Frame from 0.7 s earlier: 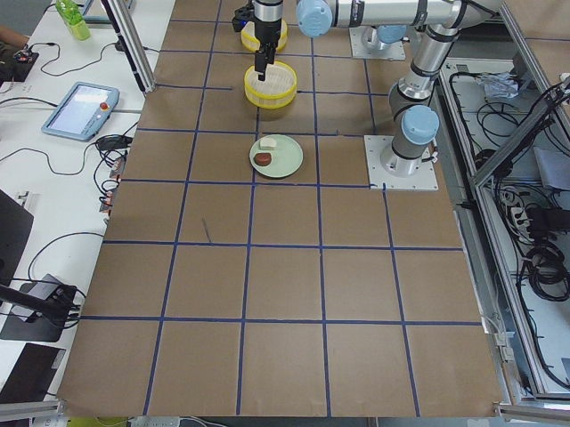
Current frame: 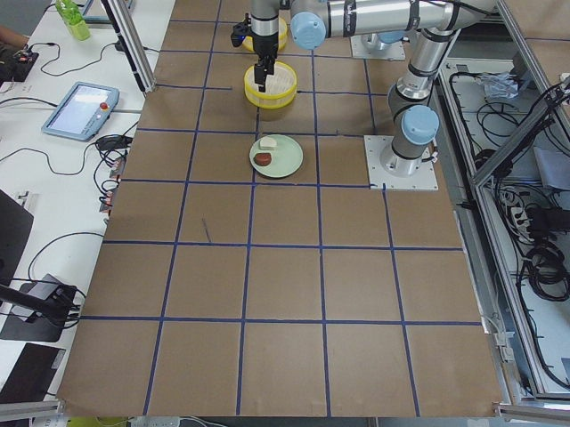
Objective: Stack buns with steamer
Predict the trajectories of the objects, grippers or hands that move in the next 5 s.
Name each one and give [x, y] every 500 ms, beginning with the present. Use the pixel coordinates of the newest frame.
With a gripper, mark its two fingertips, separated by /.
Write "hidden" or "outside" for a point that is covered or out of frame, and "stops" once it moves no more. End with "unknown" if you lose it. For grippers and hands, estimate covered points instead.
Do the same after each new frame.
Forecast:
white bun: [267, 143] [267, 143] [267, 143] [267, 143] [267, 143] [267, 136] [266, 103] [267, 91] [268, 85] stops
yellow steamer tray: [264, 33] [264, 33] [264, 33] [264, 33] [264, 33] [263, 32] [261, 26] [261, 21] [260, 18] [257, 28] [258, 39]
left gripper: [262, 92]/[270, 75] [264, 110]/[269, 96] [266, 128]/[268, 117] [269, 146]/[266, 138] [270, 145]/[266, 139] [271, 136]/[266, 131] [270, 103]/[268, 98] [272, 91]/[270, 85] [272, 85]/[271, 79] [259, 100]/[262, 89] [254, 116]/[258, 104]
right gripper: outside outside outside [262, 16]/[262, 11] [262, 19]/[261, 14] [261, 21]/[261, 16] [260, 14]/[259, 9] [260, 9]/[259, 5] [260, 6]/[259, 2] [256, 15]/[256, 10] [257, 26]/[256, 21]

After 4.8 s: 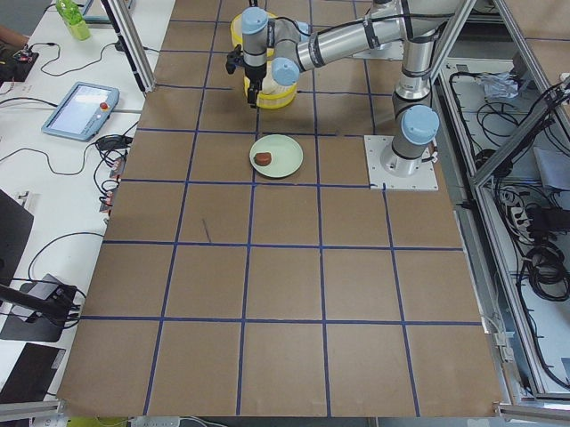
brown bun: [263, 159] [261, 158] [260, 156] [257, 148] [255, 132] [254, 114] [259, 96] [267, 77] [276, 67] [282, 61] [282, 61]
yellow steamer tray: [256, 33] [260, 47] [265, 61] [268, 70] stops
left gripper: [252, 108]/[257, 94] [257, 127]/[258, 117] [262, 147]/[259, 139] [263, 150]/[259, 144] [261, 134]/[257, 127] [260, 116]/[258, 109] [264, 92]/[263, 85] [269, 67]/[271, 60] [265, 69]/[267, 61] [256, 80]/[261, 65] [274, 78]/[279, 64]
right gripper: [255, 20]/[254, 15] [259, 34]/[258, 29] [264, 48]/[263, 43] [267, 55]/[266, 49] [267, 55]/[266, 48] outside outside outside outside outside outside

